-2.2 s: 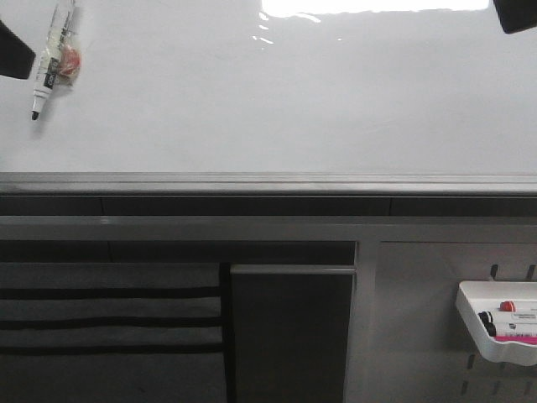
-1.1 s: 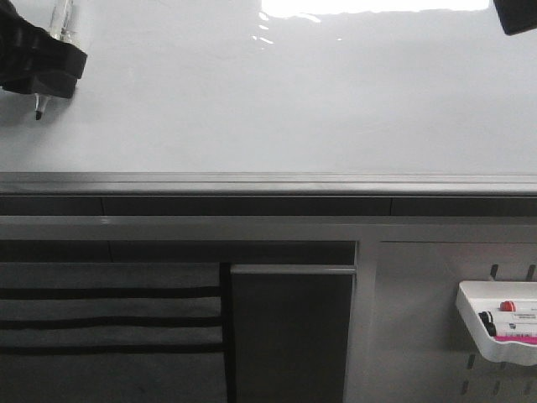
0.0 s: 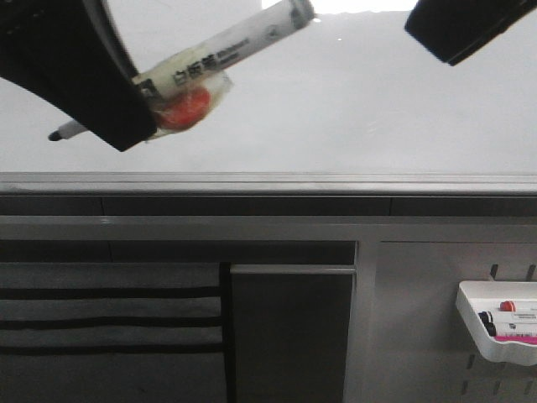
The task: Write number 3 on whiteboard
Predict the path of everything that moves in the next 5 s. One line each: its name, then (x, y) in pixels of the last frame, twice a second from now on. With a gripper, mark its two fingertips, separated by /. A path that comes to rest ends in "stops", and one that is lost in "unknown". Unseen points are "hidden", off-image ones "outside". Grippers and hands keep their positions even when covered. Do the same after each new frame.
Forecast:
black whiteboard marker with taped red magnet: (186, 76) (234, 64) (263, 45) (256, 14) (256, 10) (249, 8) (321, 23) (453, 46) (350, 4) (329, 9) (321, 20)
left gripper: (139, 137)/(134, 84) (192, 125)/(186, 69) (226, 105)/(219, 49) (223, 69)/(217, 19) (225, 64)/(216, 15) (225, 62)/(215, 13) outside outside outside outside outside
right gripper: (445, 59)/(411, 25) (365, 49)/(333, 14) (313, 35)/(283, 5) (314, 15)/(289, 0) outside outside outside (527, 59)/(514, 34) outside (362, 0)/(348, 0) (345, 16)/(331, 5)

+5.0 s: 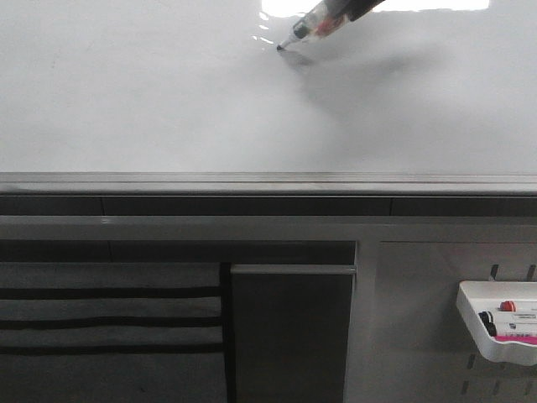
black whiteboard marker with taped red magnet: (321, 21) (316, 60) (289, 113) (302, 45) (309, 47) (298, 11) (298, 10) (299, 11) (291, 13) (161, 24) (58, 40)
left gripper: outside outside outside outside outside (142, 43)/(132, 3) (252, 74)/(243, 18) (253, 63)/(245, 22) (244, 64)/(238, 23) (137, 66)/(130, 34) (56, 77)/(55, 46)
right gripper: (344, 17)/(330, 5) (339, 56)/(327, 43) (309, 107)/(300, 92) (337, 50)/(323, 23) (352, 55)/(335, 25) (354, 18)/(337, 0) (354, 18)/(337, 0) (356, 19)/(339, 0) outside outside outside

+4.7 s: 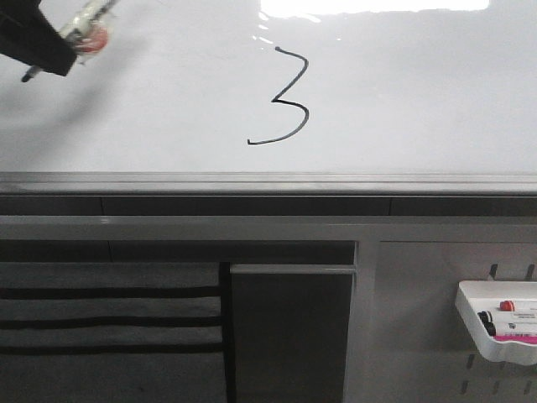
black whiteboard marker with taped red magnet: (79, 31) (44, 47) (31, 52) stops
left gripper: (69, 66)/(60, 40) (48, 84)/(52, 49) (50, 88)/(44, 44) outside outside outside outside outside outside outside outside

